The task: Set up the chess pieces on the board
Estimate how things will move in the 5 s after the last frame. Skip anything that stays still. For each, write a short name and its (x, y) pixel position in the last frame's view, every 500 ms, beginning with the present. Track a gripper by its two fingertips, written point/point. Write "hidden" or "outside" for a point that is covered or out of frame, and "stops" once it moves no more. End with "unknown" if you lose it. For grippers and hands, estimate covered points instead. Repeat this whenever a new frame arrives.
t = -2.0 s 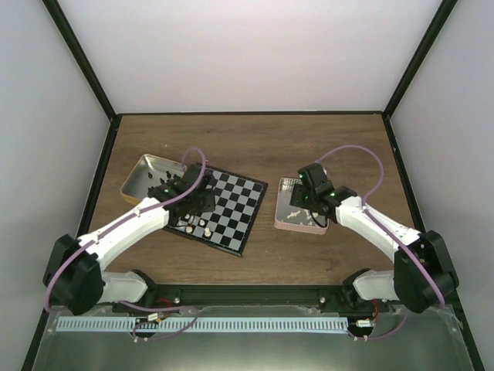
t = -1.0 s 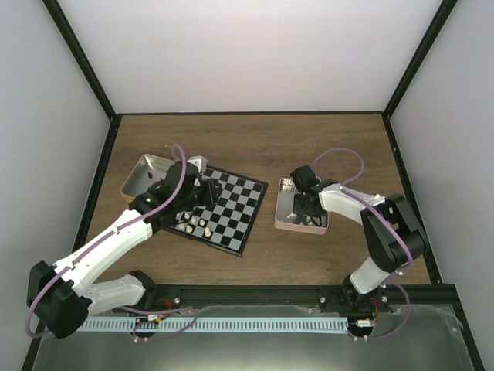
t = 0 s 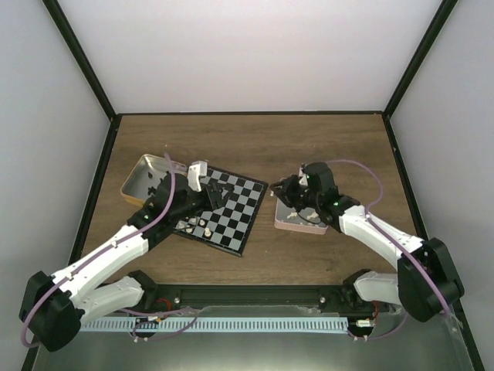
white chess pawn: (272, 192) (252, 193) (243, 193) (242, 192) hidden hidden hidden hidden (211, 226) stops
left gripper: (233, 187)/(226, 202) (239, 189)/(241, 199) (241, 191)/(244, 196) (239, 192)/(239, 196) (233, 198)/(232, 201) (221, 210)/(223, 212) (210, 221)/(214, 223) (209, 222)/(213, 224) (207, 221)/(215, 223) (210, 200)/(212, 208) (216, 186)/(214, 200)
right gripper: (271, 187)/(273, 192) (250, 188)/(253, 194) (242, 187)/(245, 194) (245, 184)/(250, 194) (260, 179)/(267, 194) (270, 185)/(277, 198) (279, 190)/(286, 202) (280, 188)/(287, 201) (282, 186)/(289, 200) (290, 198)/(293, 210) (293, 205)/(294, 215)

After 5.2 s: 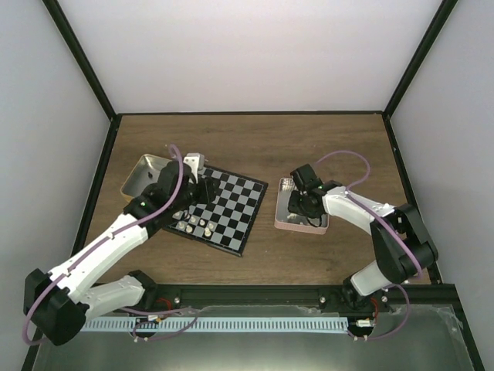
white chess pawn: (293, 215) (293, 215) (294, 215) (294, 217) hidden (258, 183) (249, 178) (249, 177) (249, 177) hidden hidden
left gripper: (218, 184)/(215, 199) (218, 180)/(214, 197) (218, 179)/(214, 196) (219, 180)/(215, 197) (226, 184)/(221, 200) (237, 192)/(230, 206) (238, 182)/(242, 190) (245, 179)/(247, 184) (247, 178)/(248, 182) (229, 205)/(231, 207) (211, 231)/(215, 233)
right gripper: (292, 206)/(293, 215) (291, 208)/(295, 216) (291, 210)/(295, 216) (291, 208)/(295, 211) (288, 188)/(289, 192) (261, 176)/(262, 182) (252, 172)/(253, 178) (252, 172)/(253, 178) (252, 172)/(253, 178) (267, 178)/(269, 186) (282, 184)/(285, 195)

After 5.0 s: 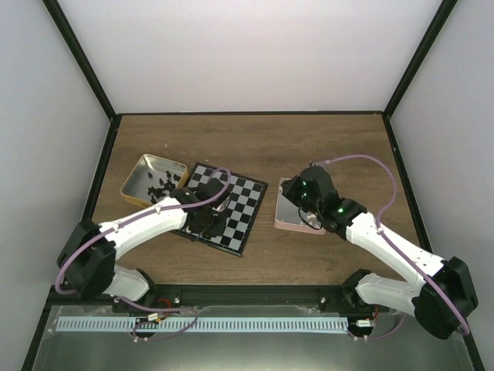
left gripper: (211, 231)/(215, 233) (218, 228)/(222, 229) (218, 228)/(222, 229) (218, 226)/(223, 228) (218, 223)/(226, 225) (224, 207)/(225, 215) (226, 200)/(224, 210) (226, 200)/(224, 211) (227, 201)/(225, 213) stops
right gripper: (283, 184)/(285, 195) (283, 185)/(286, 196) (284, 187)/(287, 198) (285, 189)/(287, 200) (286, 189)/(288, 200) (289, 191)/(290, 201) (285, 191)/(286, 201) (283, 194)/(283, 204) (283, 200)/(284, 210) (283, 206)/(284, 216) (280, 213)/(283, 219)

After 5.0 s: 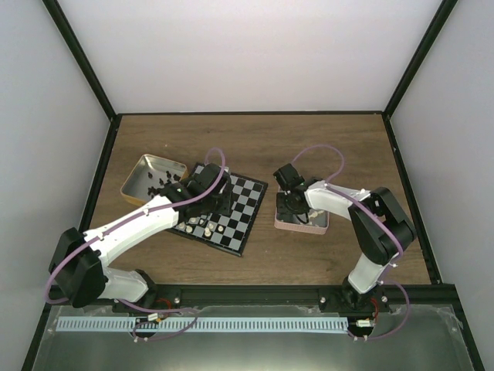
left gripper: (229, 203)/(227, 215) (230, 201)/(228, 213) (235, 184)/(233, 199) (241, 185)/(240, 197) (248, 187)/(247, 194) (253, 188)/(253, 192) (246, 201)/(246, 206) (239, 214)/(238, 219) (235, 226)/(233, 230) (230, 230)/(229, 235) (229, 230)/(228, 234)
right gripper: (280, 213)/(283, 220) (280, 213)/(283, 217) (279, 191)/(280, 196) (269, 190)/(270, 195) (260, 190)/(261, 194) (251, 189)/(252, 194) (263, 182)/(265, 193) (275, 175)/(278, 191) (288, 167)/(291, 189) stops

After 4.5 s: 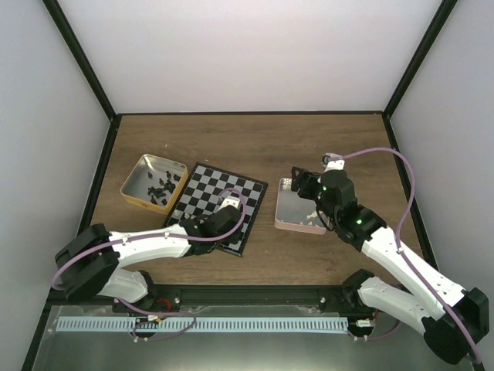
white chess piece: (313, 216) (313, 216) (313, 216) (313, 216) (313, 216) hidden hidden hidden (305, 217) (300, 215) (290, 207)
left gripper: (230, 230)/(228, 235) (229, 230)/(228, 234) (229, 229)/(228, 234) (231, 225)/(229, 233) (236, 210)/(232, 222) (223, 202)/(220, 219) (210, 194)/(208, 216) (210, 189)/(209, 214) (214, 188)/(212, 213) (216, 189)/(214, 213) (230, 190)/(230, 208)
right gripper: (293, 169)/(294, 189) (290, 170)/(292, 191) (289, 171)/(291, 191) (290, 172)/(292, 192) (294, 179)/(295, 197) (298, 193)/(301, 207) (302, 207)/(306, 217) (303, 213)/(310, 220) (301, 212)/(308, 217) (298, 210)/(303, 212) (289, 202)/(293, 205)

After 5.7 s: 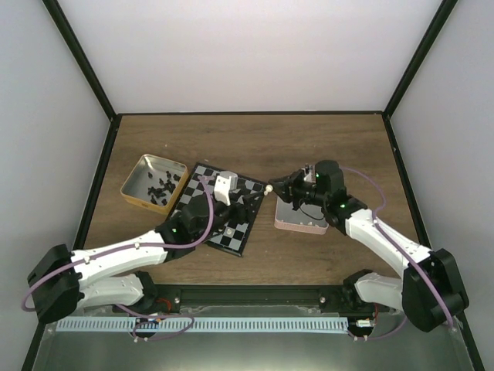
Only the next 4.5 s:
left gripper: (259, 192)/(263, 195) (260, 188)/(264, 193) (261, 186)/(264, 191) (262, 185)/(264, 190) (255, 189)/(255, 193) (243, 195)/(242, 198) (190, 207)/(189, 211) (176, 214)/(174, 219) (175, 218)/(173, 223) (175, 220)/(172, 224)
right gripper: (270, 183)/(272, 189) (266, 181)/(269, 187) (264, 180)/(267, 187) (264, 180)/(268, 188) (271, 178)/(277, 189) (284, 174)/(291, 189) (292, 180)/(298, 194) stops

